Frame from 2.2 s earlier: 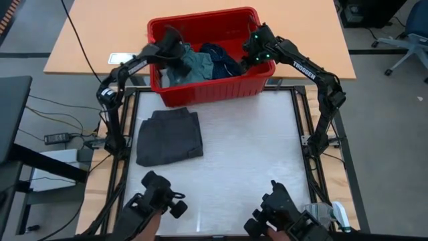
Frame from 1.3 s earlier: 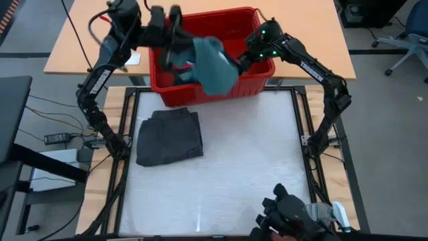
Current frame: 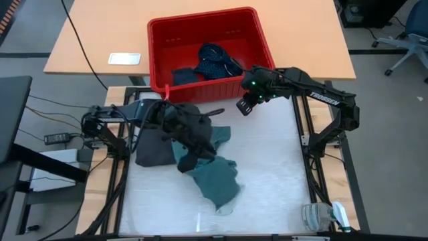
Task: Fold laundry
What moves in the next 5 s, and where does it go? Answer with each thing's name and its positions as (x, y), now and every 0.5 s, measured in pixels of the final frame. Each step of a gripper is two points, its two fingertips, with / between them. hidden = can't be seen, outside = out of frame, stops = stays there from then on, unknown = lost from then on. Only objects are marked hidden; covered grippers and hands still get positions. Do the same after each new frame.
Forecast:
red plastic bin: (211, 56) (210, 52) (210, 47) stops
green checked shirt: (208, 164) (207, 164) (207, 163) (206, 163) (206, 163) (206, 163) (206, 163) (207, 165) (208, 165) (212, 158) (215, 152)
navy dotted garment: (218, 63) (218, 58) (218, 53) (218, 50) stops
robot's left gripper: (215, 151)/(214, 157) (202, 118)/(203, 125) (187, 83)/(190, 87) (188, 79)/(191, 82) (187, 106)/(188, 111) (183, 145)/(183, 150) (199, 158)/(198, 164) (206, 176)/(205, 182) (208, 184)/(208, 184) (206, 143)/(206, 143) (214, 145)/(214, 152)
robot's right gripper: (243, 100)/(246, 98) (244, 96)/(246, 93) (233, 86)/(235, 84) (233, 75)/(234, 73) (224, 122)/(225, 120) (232, 167)/(233, 161) (233, 167)/(236, 159) (241, 179)/(241, 178) (239, 170)/(239, 170) (242, 130)/(242, 130) (243, 124)/(243, 124)

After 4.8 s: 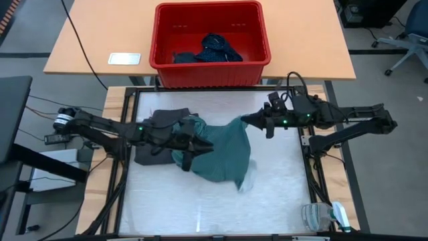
green checked shirt: (215, 150) (215, 154) (219, 160) (222, 165) (222, 165) (221, 165) (219, 164) (218, 164) (215, 155) (212, 146) (214, 150)
folded dark grey trousers: (168, 137) (168, 137) (168, 137) (168, 137) (168, 137) (168, 137) (168, 137) (167, 137) (165, 127) (163, 117) (163, 117)
robot's left gripper: (213, 145)/(213, 150) (207, 143)/(207, 149) (200, 134)/(202, 139) (179, 132)/(183, 136) (178, 121)/(180, 126) (191, 136)/(191, 137) (179, 129)/(181, 134) (165, 150)/(170, 154) (163, 137)/(168, 140) (162, 128)/(167, 130) (167, 115)/(172, 119)
robot's right gripper: (241, 118)/(241, 118) (265, 178)/(265, 178) (279, 196)/(277, 193) (254, 146)/(257, 139) (224, 138)/(227, 132) (236, 179)/(238, 174) (220, 138)/(223, 134) (223, 137)/(225, 135) (254, 152)/(256, 150) (236, 155)/(237, 153) (251, 180)/(252, 179)

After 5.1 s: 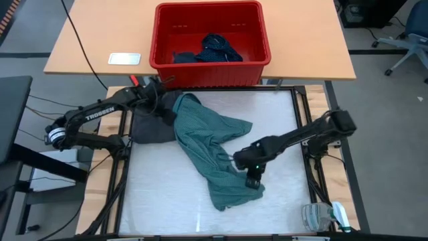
robot's left gripper: (169, 114)/(174, 118) (171, 117)/(176, 121) (166, 122)/(171, 126) (168, 116)/(173, 121) (169, 120)/(174, 125) (174, 124)/(179, 129) (196, 127)/(200, 131) (193, 140)/(198, 142) (208, 155)/(213, 157) (208, 152)/(214, 154) (212, 152)/(218, 154)
robot's right gripper: (252, 180)/(252, 178) (223, 130)/(224, 129) (244, 155)/(245, 154) (234, 129)/(238, 125) (238, 139)/(240, 138) (238, 154)/(238, 154) (206, 154)/(206, 154) (207, 175)/(206, 170) (222, 167)/(222, 160) (235, 185)/(233, 178) (221, 183)/(217, 176)

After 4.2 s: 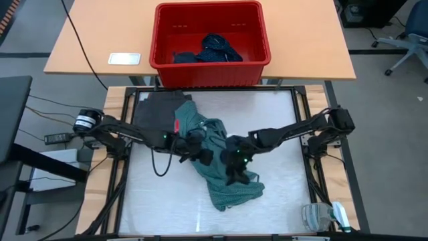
green checked shirt: (217, 158) (216, 158) (216, 158) (216, 159) (214, 159) (206, 162) (198, 165) (189, 168) (184, 169) (188, 167) (208, 161)
robot's left gripper: (207, 155)/(212, 157) (213, 150)/(218, 151) (211, 156)/(217, 158) (211, 174)/(215, 176) (210, 175)/(214, 178) (205, 167)/(205, 167) (171, 175)/(171, 175) (143, 181)/(143, 181) (140, 178)/(140, 179) (144, 175)/(144, 175) (167, 155)/(167, 155)
robot's right gripper: (227, 186)/(225, 179) (224, 181)/(222, 174) (221, 179)/(219, 172) (229, 158)/(230, 151) (231, 157)/(232, 150) (233, 157)/(235, 150) (223, 151)/(223, 143) (209, 139)/(211, 131) (198, 147)/(199, 140) (208, 146)/(208, 146) (245, 121)/(245, 121)

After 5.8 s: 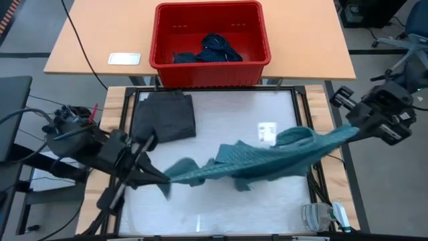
green checked shirt: (261, 159) (246, 164) (232, 160) (219, 151) (212, 146) (212, 146) (212, 146) (216, 148) (217, 149) (217, 149) (221, 151)
robot's left gripper: (165, 184)/(165, 184) (168, 167)/(168, 167) (170, 113)/(170, 113) (147, 103)/(149, 104) (147, 104)/(152, 108) (196, 135)/(198, 139) (209, 178)/(210, 181) (194, 215)/(194, 215) (201, 209)/(201, 209) (193, 149)/(193, 149) (177, 136)/(177, 136)
robot's right gripper: (360, 134)/(360, 134) (358, 122)/(358, 122) (263, 90)/(263, 90) (242, 81)/(245, 79) (240, 114)/(245, 111) (258, 161)/(261, 157) (272, 166)/(274, 163) (293, 160)/(294, 157) (277, 157)/(279, 154) (236, 178)/(238, 176) (273, 204)/(273, 204)

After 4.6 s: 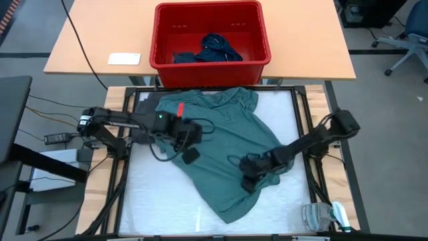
green checked shirt: (217, 149) (223, 152) (229, 156) (235, 159) (235, 161) (235, 162) (235, 162) (236, 163) (232, 169) (231, 174) (230, 179)
robot's left gripper: (187, 145)/(187, 145) (180, 131)/(180, 131) (168, 120)/(168, 120) (155, 121)/(155, 121) (156, 115)/(156, 115) (157, 131)/(161, 134) (160, 144)/(166, 147) (168, 158)/(169, 158) (154, 168)/(154, 168) (159, 181)/(160, 182) (166, 158)/(169, 159)
robot's right gripper: (243, 185)/(244, 183) (270, 200)/(270, 200) (245, 174)/(246, 174) (244, 177)/(245, 176) (256, 188)/(256, 188) (250, 176)/(250, 176) (246, 200)/(251, 197) (262, 212)/(264, 209) (281, 220)/(281, 219) (279, 223)/(279, 222) (268, 189)/(268, 189)

